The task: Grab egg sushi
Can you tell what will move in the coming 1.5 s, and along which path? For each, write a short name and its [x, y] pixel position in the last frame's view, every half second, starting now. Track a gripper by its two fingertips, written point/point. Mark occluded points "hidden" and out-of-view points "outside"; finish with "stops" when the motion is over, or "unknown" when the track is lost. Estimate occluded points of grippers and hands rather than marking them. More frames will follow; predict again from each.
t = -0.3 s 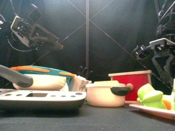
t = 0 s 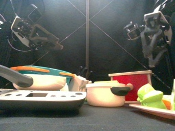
left gripper: [63, 48]/[60, 49] [60, 54]/[57, 55] [49, 56]/[47, 57] [49, 56]/[47, 57]
right gripper: [146, 57]/[151, 67] [115, 60]/[118, 68] [107, 80]/[111, 81] [108, 86]/[110, 86]

